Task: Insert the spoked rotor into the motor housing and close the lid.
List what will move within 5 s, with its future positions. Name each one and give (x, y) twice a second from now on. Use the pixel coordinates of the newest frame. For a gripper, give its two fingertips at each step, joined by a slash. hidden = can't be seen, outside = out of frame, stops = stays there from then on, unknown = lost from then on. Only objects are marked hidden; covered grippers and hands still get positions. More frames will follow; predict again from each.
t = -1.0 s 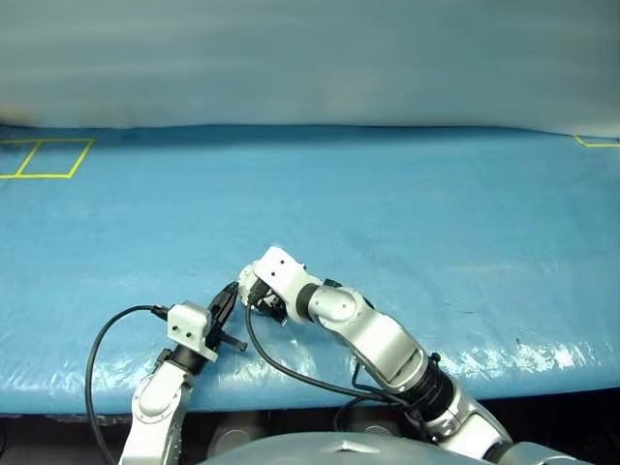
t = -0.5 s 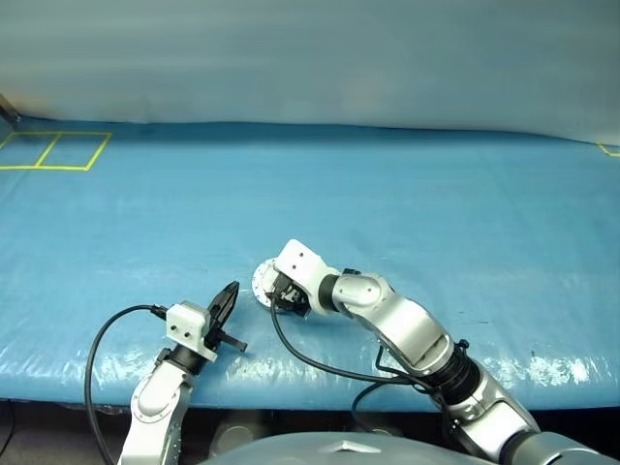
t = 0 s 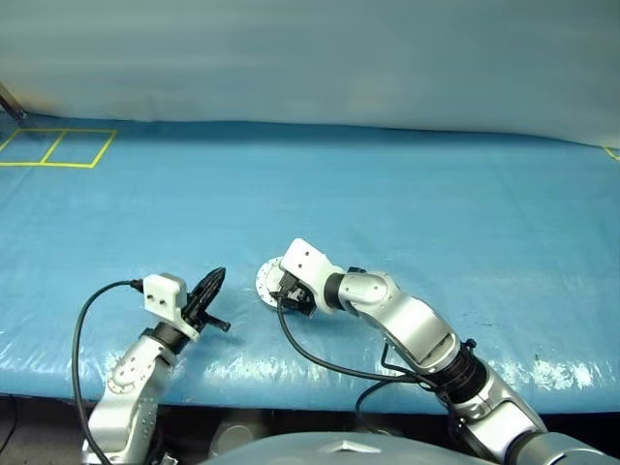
round silver motor housing: (283, 284) (282, 285) (282, 286) (285, 288) (283, 287) (282, 287) (281, 288) (275, 288) (282, 277) (302, 237) (287, 226)
left gripper: (221, 267)/(225, 269) (253, 255)/(255, 257) (266, 267)/(265, 272) (271, 268)/(268, 274) (270, 267)/(267, 273) (269, 268)/(267, 274) (269, 268)/(266, 274) (263, 268)/(260, 274) (249, 236)/(248, 242) (243, 246)/(243, 259) (261, 246)/(268, 269)
right gripper: (272, 299)/(294, 276) (271, 300)/(294, 277) (271, 301)/(294, 278) (289, 307)/(315, 277) (302, 284)/(310, 285) (293, 288)/(299, 297) (285, 287)/(290, 301) (285, 294)/(292, 305) (290, 283)/(296, 295) (309, 244)/(312, 255) (296, 234)/(300, 245)

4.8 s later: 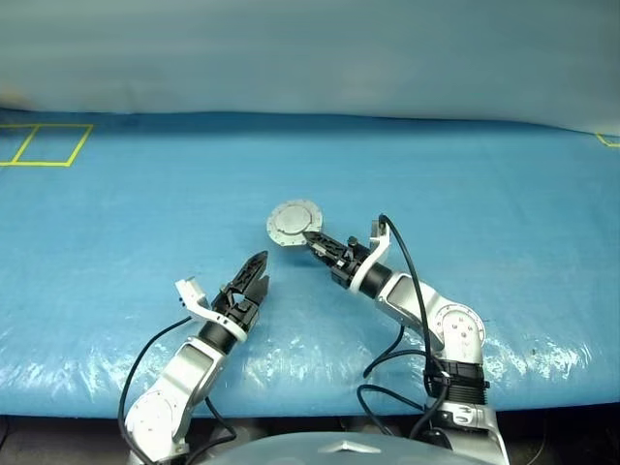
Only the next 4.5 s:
round silver motor housing: (294, 224) (276, 229) (261, 231) (246, 234) (231, 221) (237, 206) (232, 220) (230, 233) stops
left gripper: (266, 251)/(268, 275) (254, 238)/(266, 260) (248, 232)/(257, 253) (242, 225)/(247, 246) (232, 206)/(236, 227) (239, 191)/(240, 213) (234, 206)/(233, 231) (211, 247)/(232, 260) (201, 261)/(240, 273) (205, 262)/(245, 277)
right gripper: (302, 232)/(306, 243) (286, 237)/(291, 249) (289, 249)/(302, 255) (292, 261)/(314, 261) (299, 270)/(331, 257) (299, 273)/(333, 253) (290, 278)/(323, 255) (290, 278)/(322, 256) (316, 273)/(350, 256) (324, 273)/(358, 258)

